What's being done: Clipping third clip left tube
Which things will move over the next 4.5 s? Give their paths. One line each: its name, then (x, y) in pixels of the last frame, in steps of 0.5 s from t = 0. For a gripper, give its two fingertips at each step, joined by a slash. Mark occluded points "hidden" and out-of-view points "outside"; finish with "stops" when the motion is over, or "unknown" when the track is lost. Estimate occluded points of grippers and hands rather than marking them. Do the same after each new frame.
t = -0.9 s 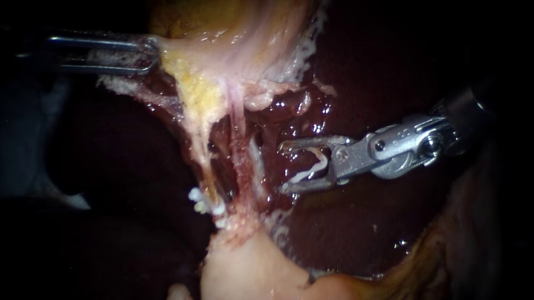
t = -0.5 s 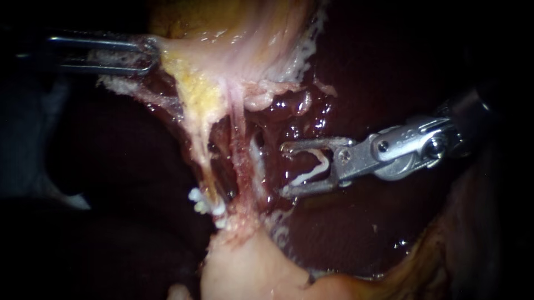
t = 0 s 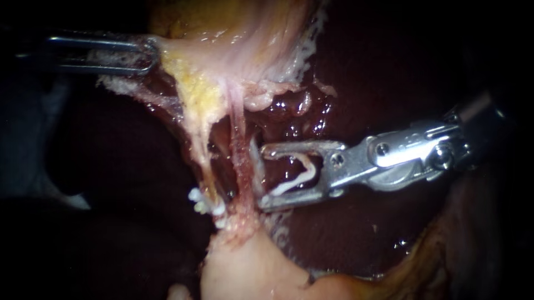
white surgical clip: (296, 173) (275, 181) (262, 181) (249, 177) (219, 181) (206, 173) (198, 161) (190, 150) (185, 155) (179, 160)
right gripper: (263, 151)/(260, 204) (244, 159)/(239, 212) (231, 160)/(226, 213) (217, 157)/(215, 210) (186, 164)/(186, 216) (173, 155)/(171, 207) (165, 144)/(159, 193) (157, 132)/(148, 179) (149, 141)/(141, 180) (142, 151)/(134, 181)

